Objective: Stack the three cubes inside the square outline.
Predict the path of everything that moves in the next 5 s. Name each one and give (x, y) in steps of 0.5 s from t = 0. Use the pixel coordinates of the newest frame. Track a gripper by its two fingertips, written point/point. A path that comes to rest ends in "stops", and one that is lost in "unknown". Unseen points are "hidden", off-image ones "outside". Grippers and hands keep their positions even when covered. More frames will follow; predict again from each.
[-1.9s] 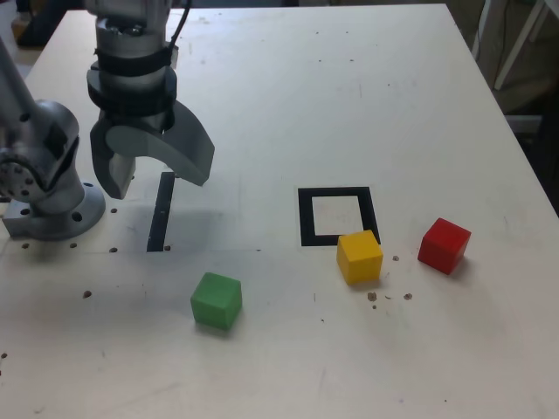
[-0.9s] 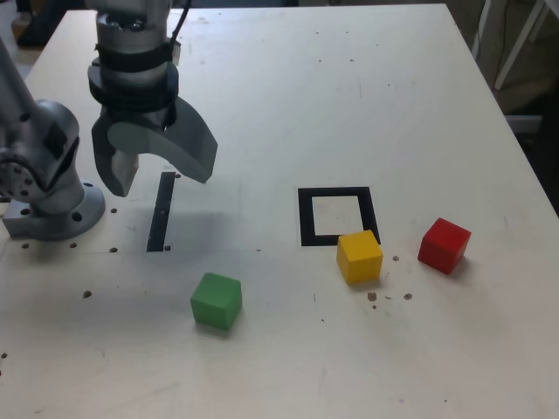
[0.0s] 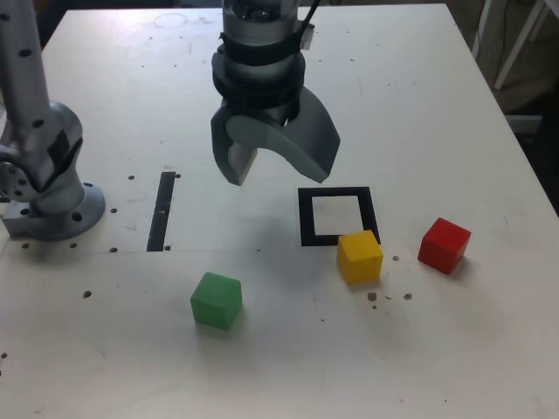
red cube: (445, 246) (445, 246) (445, 246) (445, 246) (445, 246) (445, 246) (438, 245) (426, 237) (383, 183) (368, 190) (353, 197)
gripper: (327, 194)/(248, 172) (396, 202)/(318, 169) (475, 209)/(393, 174) (497, 245)/(418, 204) (488, 271)/(420, 231) (466, 270)/(423, 244) (447, 255)/(423, 240) (440, 248)/(418, 234) (398, 193)/(374, 183) (358, 197)/(335, 192) (347, 206)/(325, 202)

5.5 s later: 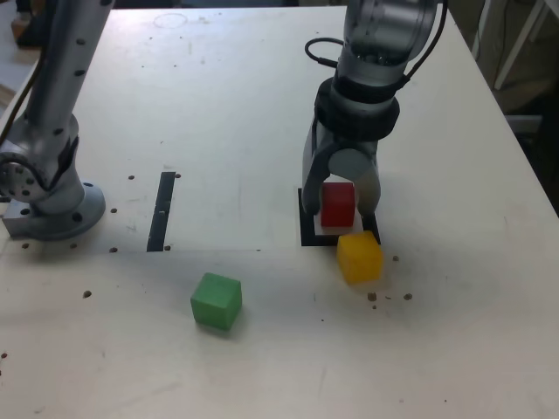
yellow cube: (360, 258) (360, 258) (360, 258) (360, 258) (360, 258) (360, 258) (361, 259) (361, 250) (358, 224) (355, 198) (330, 170)
gripper: (390, 214)/(317, 201) (389, 180)/(314, 169) (448, 171)/(368, 140) (420, 221)/(359, 165) (400, 258)/(347, 194) (400, 287)/(351, 224) (394, 295)/(353, 242) (369, 271)/(352, 251) (368, 266)/(352, 247) (378, 219)/(360, 200) (338, 174)/(313, 166)

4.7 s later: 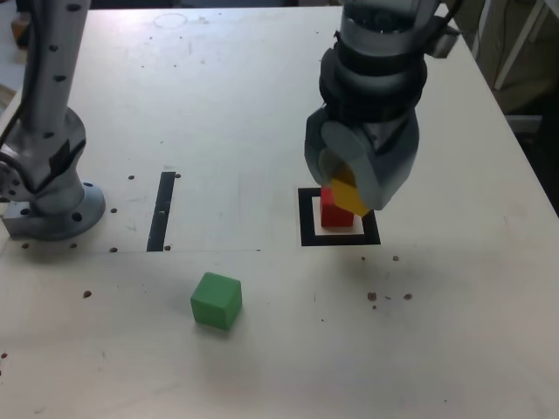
yellow cube: (354, 188) (324, 163) (330, 161) (336, 167) (337, 173) (339, 179) (338, 186) stops
gripper: (369, 196)/(346, 182) (333, 165)/(308, 159) (340, 167)/(316, 163) (344, 173)/(320, 169) (345, 181)/(321, 176) (393, 190)/(317, 174) (392, 168)/(314, 154) (358, 160)/(274, 140) (270, 226)/(184, 193) (248, 322)/(165, 284) (240, 358)/(171, 322)

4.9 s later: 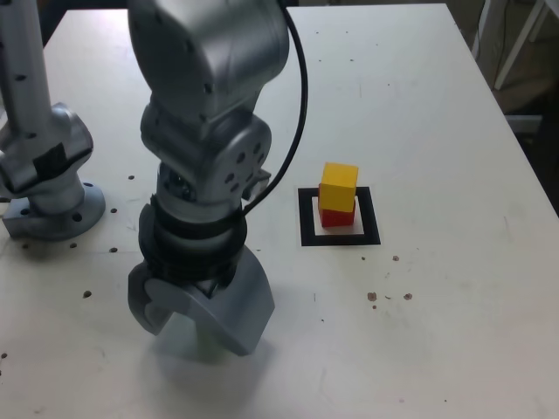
green cube: hidden hidden hidden hidden hidden (324, 141) (337, 143) (342, 149) (343, 153) stops
gripper: (246, 355)/(171, 317) (203, 333)/(178, 320) (210, 323)/(191, 314) (210, 289)/(192, 281) (275, 197)/(256, 190) (322, 169)/(304, 163) (340, 170)/(322, 164) (346, 179)/(324, 170) (394, 198)/(316, 168) (383, 159)/(302, 134) (293, 136)/(213, 118)

